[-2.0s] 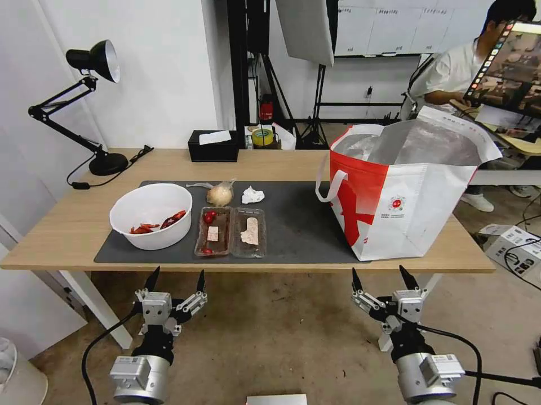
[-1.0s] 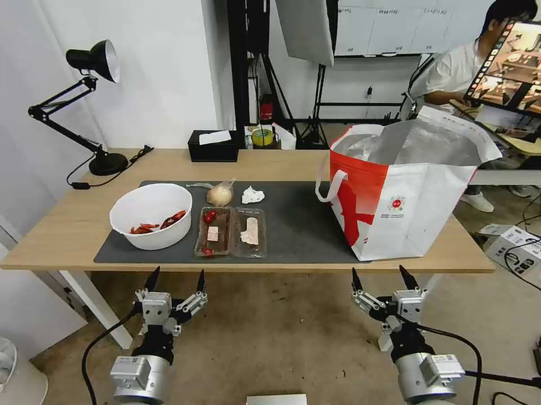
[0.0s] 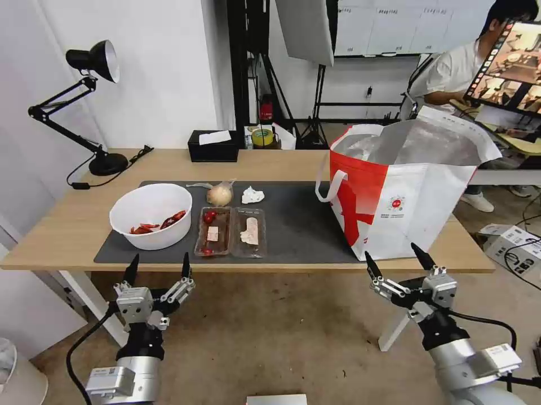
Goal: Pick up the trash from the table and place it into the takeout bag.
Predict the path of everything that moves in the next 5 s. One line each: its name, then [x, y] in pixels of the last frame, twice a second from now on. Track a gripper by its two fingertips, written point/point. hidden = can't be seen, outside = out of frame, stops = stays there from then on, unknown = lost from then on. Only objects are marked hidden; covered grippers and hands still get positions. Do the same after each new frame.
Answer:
robot's left gripper: [138, 258]/[188, 255] [145, 265]/[193, 263] [149, 271]/[195, 270] [144, 272]/[192, 272] [140, 272]/[187, 272] [136, 270]/[183, 270] [134, 271]/[180, 271] [133, 273]/[179, 272] stops
robot's right gripper: [410, 247]/[367, 255] [403, 258]/[362, 264] [391, 259]/[354, 262] [337, 246]/[321, 230] [291, 244]/[282, 219] [263, 252]/[254, 223] [251, 256]/[242, 226] [251, 262]/[242, 231] [253, 261]/[244, 230] [256, 261]/[247, 230] [257, 259]/[248, 229]

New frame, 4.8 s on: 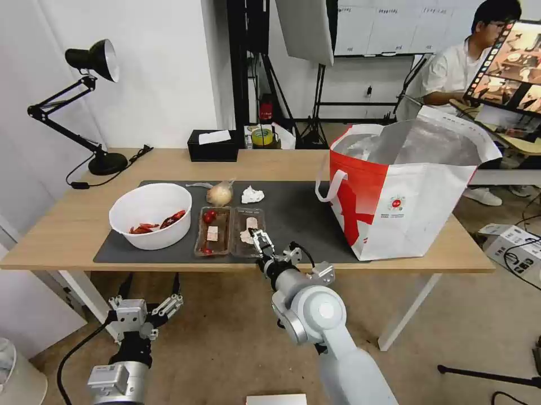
clear plastic clamshell food box: [231, 232] [231, 232] [230, 231] [227, 230] [219, 226] [213, 227] stops
robot's left gripper: [132, 276]/[178, 274] [133, 276]/[179, 274] [134, 275]/[179, 275] [131, 275]/[177, 274] [126, 274]/[172, 272] [122, 273]/[169, 271] [117, 271]/[164, 269] [96, 267]/[146, 262] [93, 264]/[144, 259] [109, 256]/[157, 254] [108, 255]/[157, 253]
robot's right gripper: [258, 261]/[249, 230] [256, 259]/[247, 228] [257, 256]/[248, 226] [252, 241]/[241, 213] [231, 235]/[216, 207] [221, 245]/[200, 220] [231, 220]/[207, 198] [260, 171]/[227, 179] [270, 179]/[237, 193] [282, 191]/[250, 205] [264, 188]/[239, 197]

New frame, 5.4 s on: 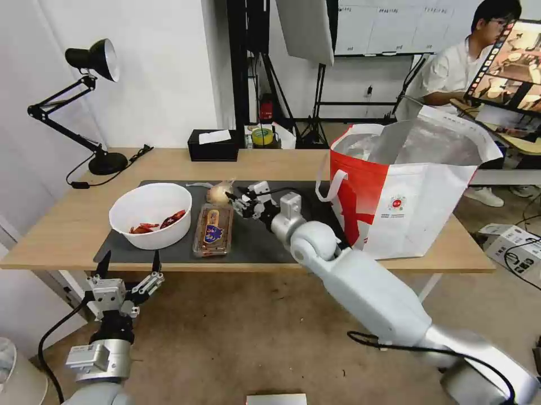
robot's left gripper: [111, 254]/[159, 252] [129, 253]/[173, 251] [134, 250]/[176, 249] [139, 249]/[181, 248] [141, 247]/[182, 247] [142, 247]/[183, 247] [149, 245]/[188, 245] [158, 245]/[193, 243] [174, 252]/[202, 243] [181, 249]/[202, 233] [188, 248]/[207, 232]
robot's right gripper: [234, 192]/[225, 197] [227, 208]/[227, 208] [221, 205]/[221, 205] [221, 204]/[221, 204] [215, 208]/[215, 208] [215, 211]/[215, 211] [219, 213]/[219, 214] [219, 216]/[219, 216] [219, 220]/[219, 220] stops

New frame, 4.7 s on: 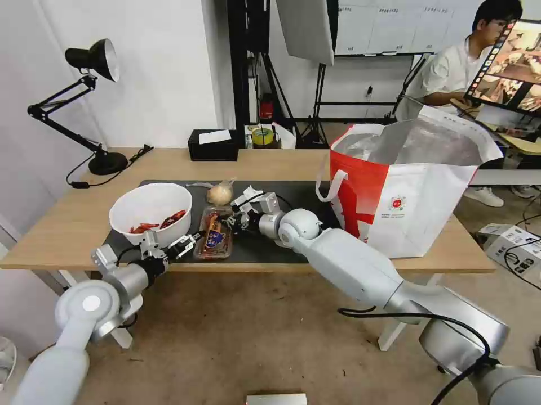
clear plastic clamshell food box: [214, 233] [214, 233] [214, 233] [215, 233] [216, 232] [217, 232] [215, 233] [215, 230] [226, 213] [236, 196] [256, 171]
robot's left gripper: [185, 247]/[205, 231] [189, 247]/[208, 230] [194, 246]/[213, 229] [197, 246]/[216, 228] [204, 241]/[214, 231] [209, 238]/[209, 238] [205, 241]/[205, 241] [205, 237]/[205, 237] [212, 227]/[212, 227] [222, 207]/[222, 207] [245, 179]/[245, 179]
robot's right gripper: [220, 221]/[220, 221] [220, 220]/[220, 221] [220, 220]/[220, 220] [219, 221]/[219, 221] [218, 221]/[218, 221] [219, 220]/[218, 220] [220, 204]/[220, 204] [241, 194]/[239, 195] [300, 221]/[281, 230] [338, 247]/[304, 261] [359, 270]/[324, 283]

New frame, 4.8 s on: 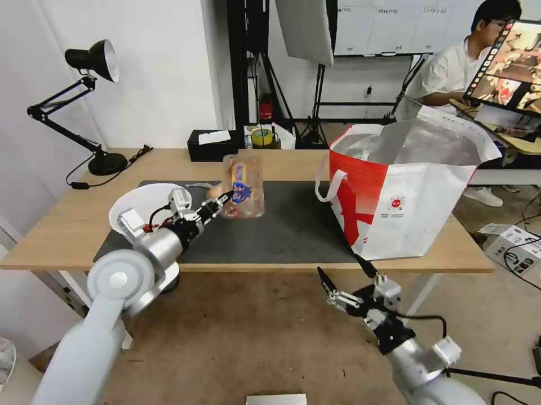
clear plastic clamshell food box: [243, 186] [277, 150] [312, 114] [343, 114] [374, 123] hidden hidden hidden hidden hidden hidden
robot's left gripper: [235, 190]/[235, 190] [259, 154]/[259, 153] [297, 119]/[298, 119] [347, 109]/[347, 109] [370, 124]/[370, 124] [369, 138]/[374, 137] [358, 139]/[385, 135] [279, 149]/[313, 151] [217, 189]/[250, 200] [170, 218]/[208, 229] [162, 249]/[200, 259]
robot's right gripper: [357, 260]/[321, 273] [361, 274]/[326, 290] [358, 278]/[324, 294] [354, 280]/[320, 296] [352, 281]/[318, 297] [352, 281]/[318, 297] [349, 281]/[316, 297] [349, 276]/[315, 292] [348, 272]/[314, 288] [356, 268]/[320, 281] [376, 272]/[338, 283]

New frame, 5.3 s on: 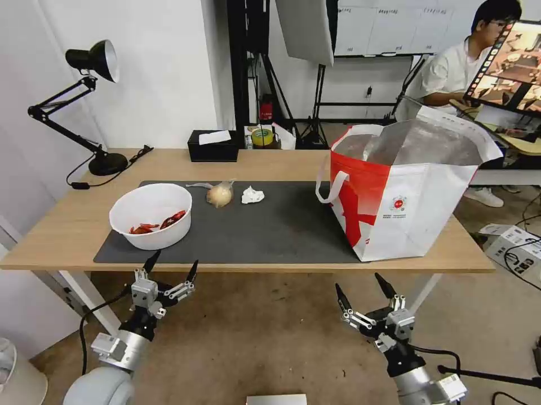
robot's left gripper: [159, 253]/[198, 263] [157, 259]/[195, 267] [156, 258]/[194, 265] [155, 256]/[193, 264] [151, 256]/[191, 263] [146, 256]/[185, 262] [146, 258]/[185, 264] [149, 258]/[187, 264] [150, 261]/[188, 267] stops
robot's right gripper: [375, 276]/[337, 287] [374, 278]/[337, 289] [369, 279]/[332, 291] [368, 270]/[331, 282] [328, 217]/[294, 231] [294, 189]/[262, 198] [282, 180]/[252, 186] [267, 178]/[239, 184] [269, 187]/[242, 194] [268, 191]/[244, 196] [263, 197]/[255, 198]

